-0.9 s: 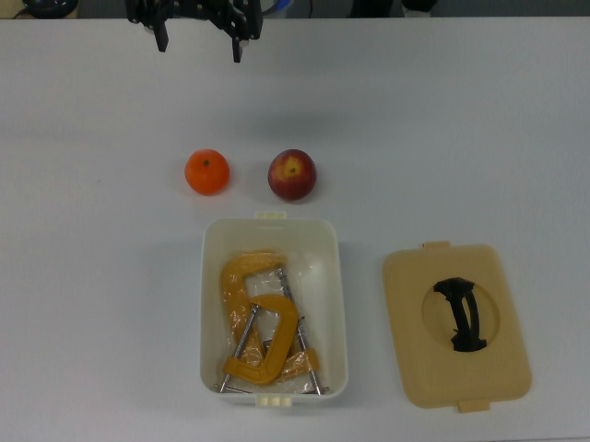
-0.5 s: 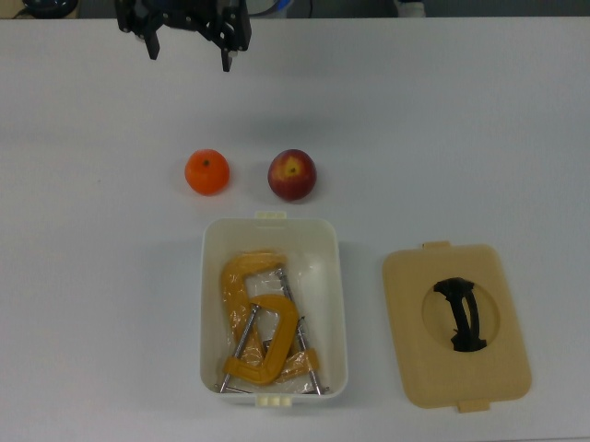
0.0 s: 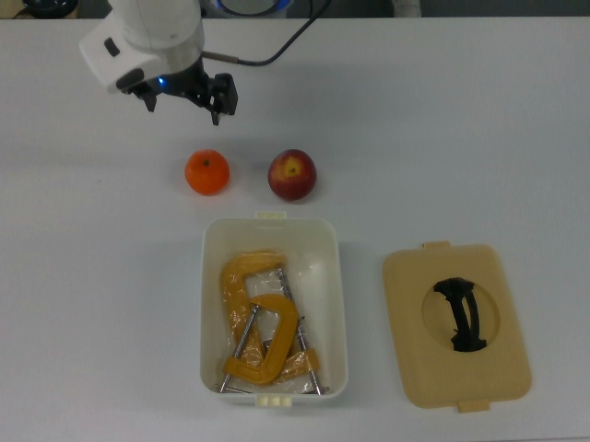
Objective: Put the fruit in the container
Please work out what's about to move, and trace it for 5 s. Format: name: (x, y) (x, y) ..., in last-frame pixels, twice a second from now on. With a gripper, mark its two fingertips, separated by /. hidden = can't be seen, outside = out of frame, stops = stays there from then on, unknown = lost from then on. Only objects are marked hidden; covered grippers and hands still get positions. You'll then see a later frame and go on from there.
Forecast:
orange: (207, 172) (204, 172) (199, 171) (192, 176) (211, 213) (249, 264) (247, 286) (238, 298) stops
gripper: (156, 108)/(215, 120) (171, 151)/(223, 161) (180, 169)/(221, 176) (166, 167)/(213, 176) (185, 218)/(239, 218) (221, 258)/(279, 256) (218, 205)/(280, 211) (253, 176)/(308, 174) (267, 174)/(318, 170) (271, 172)/(316, 168) (257, 154)/(311, 152)

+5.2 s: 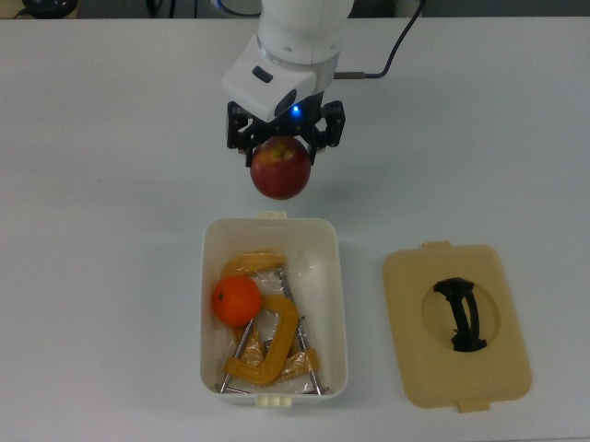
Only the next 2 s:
red apple: (280, 168) (279, 242) (294, 278) (305, 281) (305, 281)
gripper: (252, 166)/(307, 165) (251, 239)/(308, 237) (238, 205)/(300, 209) (222, 104)/(285, 112) (196, 47)/(263, 54)

